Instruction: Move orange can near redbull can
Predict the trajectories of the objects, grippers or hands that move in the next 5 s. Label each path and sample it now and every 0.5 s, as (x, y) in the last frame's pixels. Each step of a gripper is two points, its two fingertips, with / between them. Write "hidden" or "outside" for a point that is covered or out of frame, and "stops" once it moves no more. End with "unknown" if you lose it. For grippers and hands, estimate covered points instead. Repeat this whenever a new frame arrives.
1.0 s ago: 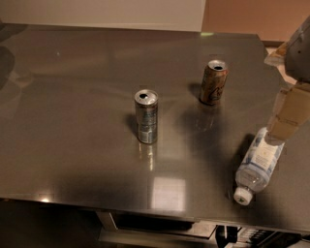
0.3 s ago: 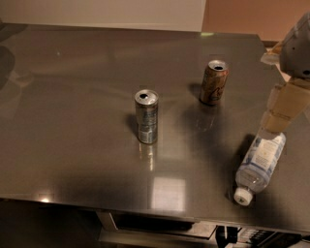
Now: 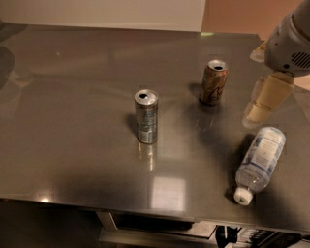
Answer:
orange can: (214, 82) (214, 82) (214, 82) (214, 82) (214, 82) (211, 84) (206, 85) (193, 91) (182, 101) (178, 111) (175, 118)
robot gripper: (248, 124)/(252, 57) (229, 109)/(239, 53) (214, 94)/(231, 49) (209, 90)/(223, 59) (205, 88)/(217, 64) (205, 84)/(213, 69) (202, 82)/(208, 69) (190, 89)/(195, 73) (179, 100)/(184, 81) (176, 112)/(178, 90) (173, 120)/(174, 96)

